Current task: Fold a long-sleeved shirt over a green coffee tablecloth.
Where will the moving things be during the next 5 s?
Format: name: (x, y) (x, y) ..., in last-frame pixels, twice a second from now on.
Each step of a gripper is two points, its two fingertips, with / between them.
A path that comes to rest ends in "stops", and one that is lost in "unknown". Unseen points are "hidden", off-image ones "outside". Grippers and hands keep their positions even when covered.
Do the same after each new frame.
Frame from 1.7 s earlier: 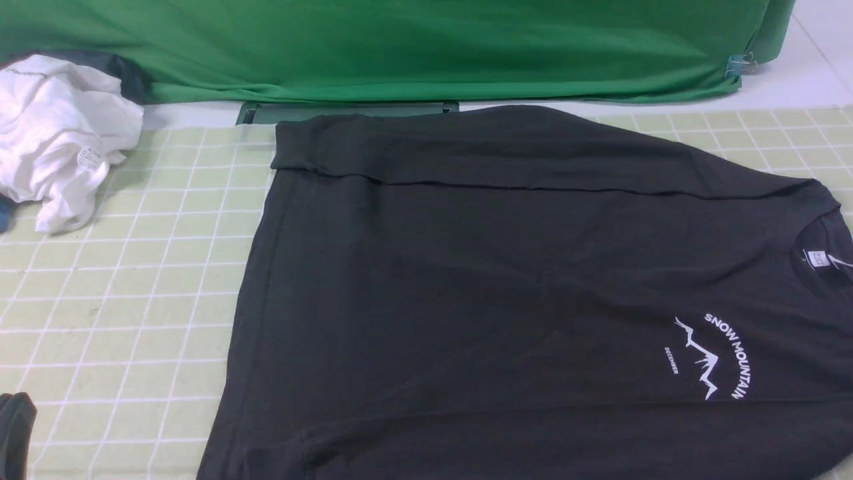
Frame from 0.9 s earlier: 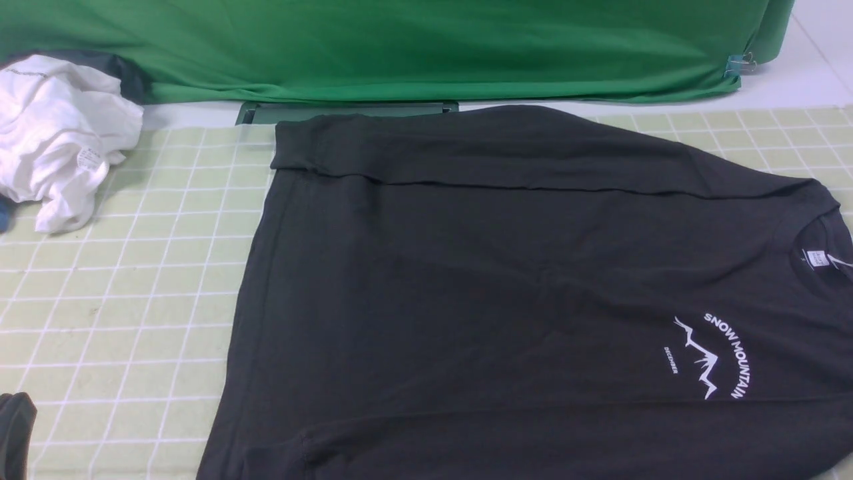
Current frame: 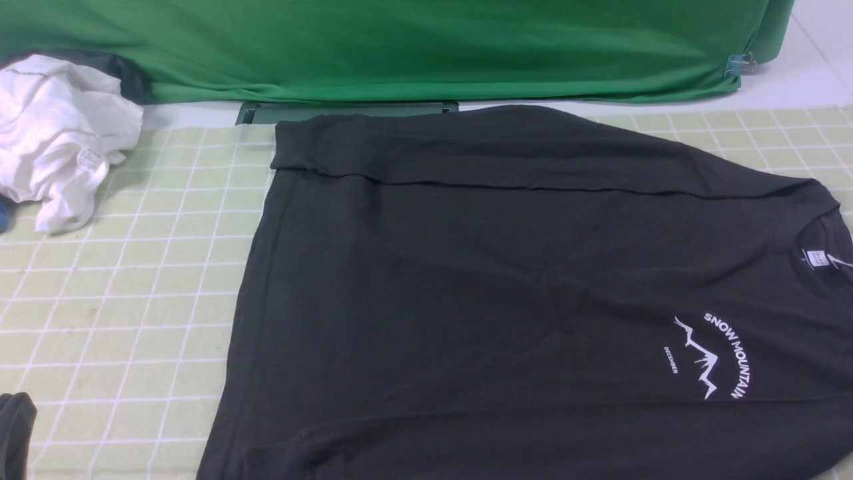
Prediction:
robot's left gripper: (14, 408)/(17, 408) (14, 408)/(17, 408) (17, 376)/(18, 375) outside (90, 278)/(92, 277) (268, 445)/(272, 445) (241, 454)/(275, 450) (251, 453)/(288, 444) (267, 450)/(273, 449) (283, 370)/(285, 369) (282, 215)/(284, 214)

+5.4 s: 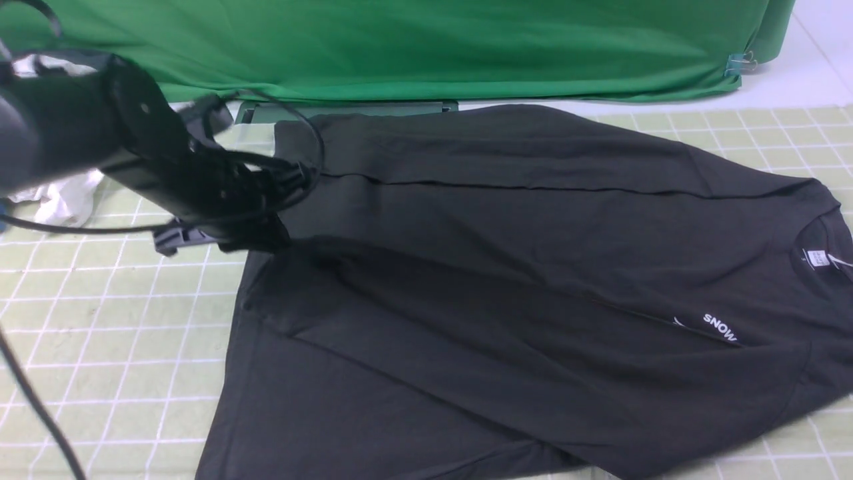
robot's left gripper: (278, 242)/(281, 241) (242, 179)/(274, 160) (279, 190)/(299, 169) (289, 172)/(307, 150) (295, 154)/(301, 148) (308, 75)/(310, 72) (267, 110)/(270, 108) (243, 353)/(249, 348) (206, 315)/(256, 290) outside/(236, 478) outside

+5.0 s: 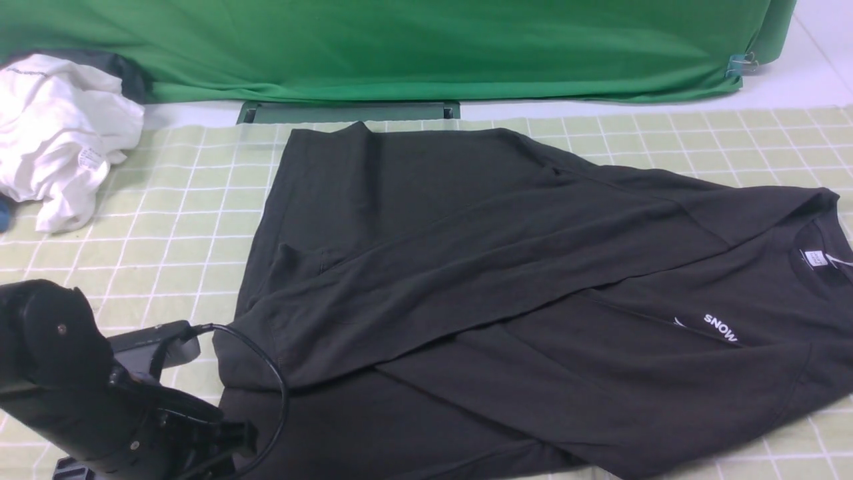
black long-sleeved shirt: (513, 313) (513, 313) (512, 313) (512, 313) (513, 316) (517, 338) (520, 326) (522, 294) (523, 264) (525, 248) (524, 244)
robot's left gripper: outside outside (203, 471)/(206, 471) (203, 468)/(205, 467) (191, 466)/(194, 465) outside (168, 399)/(171, 398) (218, 253)/(220, 252) (257, 203)/(259, 202) (275, 162)/(277, 161) (275, 150)/(285, 146)
robot's right gripper: outside (829, 385)/outside outside/(682, 445) (640, 476)/(646, 452) (655, 472)/(656, 469) outside (700, 459)/(701, 456) (665, 282)/(667, 280) (625, 186)/(627, 185) (614, 166)/(616, 165) (605, 154)/(628, 142)

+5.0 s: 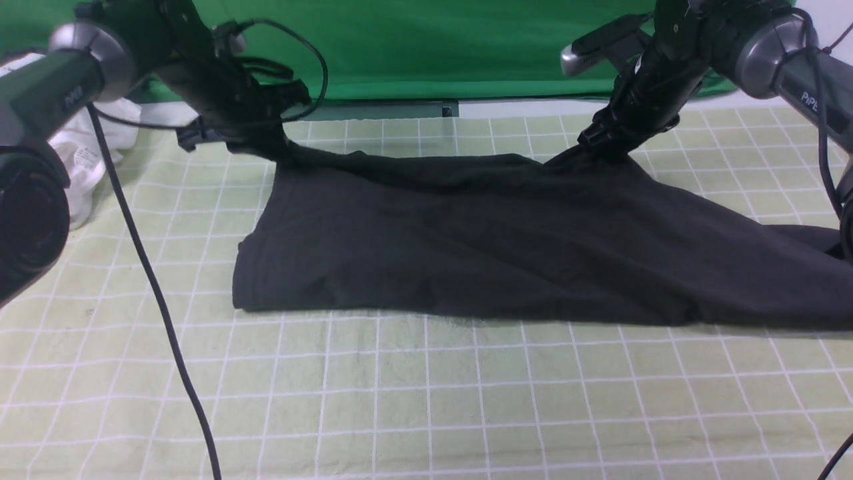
robot's left gripper: (275, 150)/(285, 146) (230, 39)/(266, 23) (267, 168)/(270, 168) (266, 191)/(296, 183) (267, 196)/(298, 188) (267, 195)/(299, 187) (270, 189)/(301, 181) (275, 181)/(306, 172) stops
robot's right gripper: (605, 154)/(628, 142) (633, 89)/(656, 77) (782, 96)/(783, 95) outside (824, 328)/outside (837, 301)/outside outside outside outside outside outside

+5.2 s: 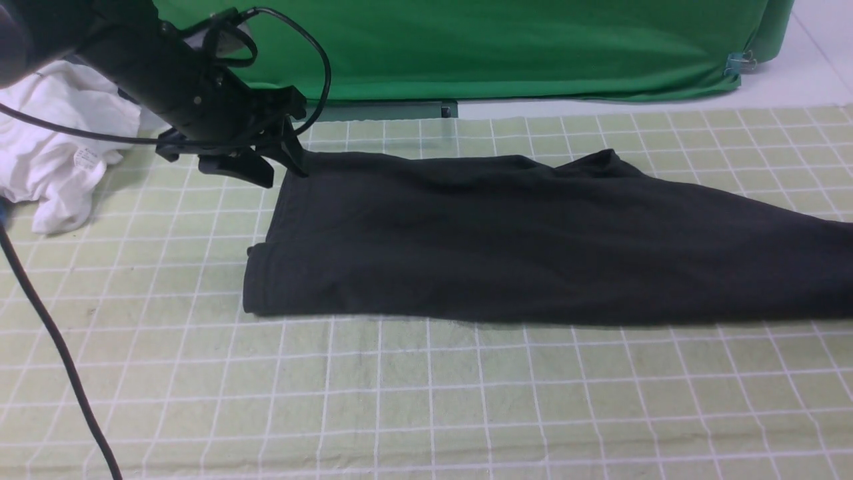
black long-sleeved shirt: (534, 244) (535, 242) (536, 240) (536, 240) (536, 241) (539, 282) (536, 310) (501, 308) (448, 316) (436, 317) (432, 316)
robot's left gripper: (273, 178)/(304, 169) (260, 187)/(291, 180) (195, 202)/(233, 193) (228, 290)/(262, 277) (269, 299)/(277, 296) (267, 387)/(268, 386) (240, 367)/(272, 358) (220, 202)/(264, 192) (239, 156)/(240, 156) (175, 160)/(176, 160) (172, 162)/(173, 161)
robot's right gripper: outside outside outside outside outside outside outside (648, 166)/(653, 165) (356, 276)/(360, 275) (286, 291)/(307, 286) (453, 193)/(463, 187)

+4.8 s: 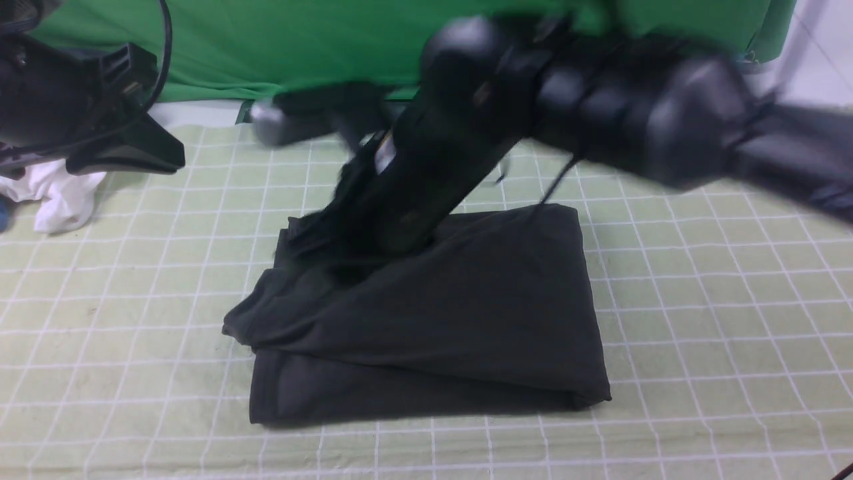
robot's left gripper: (174, 159)/(176, 159) (167, 166)/(169, 165) (168, 165)/(172, 163) (154, 176)/(157, 174) (152, 178)/(155, 177) (141, 190)/(145, 188) (116, 183)/(121, 182) (9, 128)/(16, 129) (5, 272)/(15, 274) outside outside
robot's right gripper: (309, 281)/(352, 263) (743, 12)/(743, 12) outside outside outside outside outside outside outside stops

